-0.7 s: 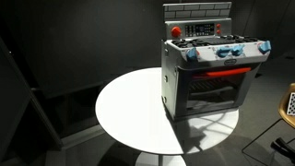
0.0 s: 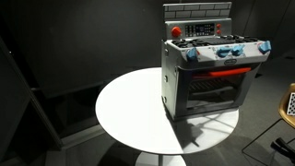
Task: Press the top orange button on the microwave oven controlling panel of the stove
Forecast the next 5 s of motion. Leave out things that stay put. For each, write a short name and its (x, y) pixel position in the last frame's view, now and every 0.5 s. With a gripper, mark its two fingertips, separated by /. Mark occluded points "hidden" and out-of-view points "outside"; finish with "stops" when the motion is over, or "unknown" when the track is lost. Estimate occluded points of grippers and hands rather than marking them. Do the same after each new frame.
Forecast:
black robot gripper: outside outside outside outside outside outside outside outside outside (232, 19)/(253, 14) (228, 22)/(247, 18)

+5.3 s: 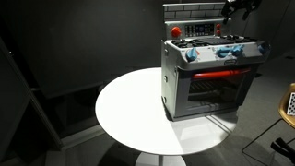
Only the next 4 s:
black robot gripper: (225, 24)/(244, 20) (221, 25)/(240, 21) (218, 26)/(237, 22) (221, 25)/(240, 21) (227, 23)/(248, 19) (239, 19)/(261, 14) (263, 14)/(286, 10) outside outside

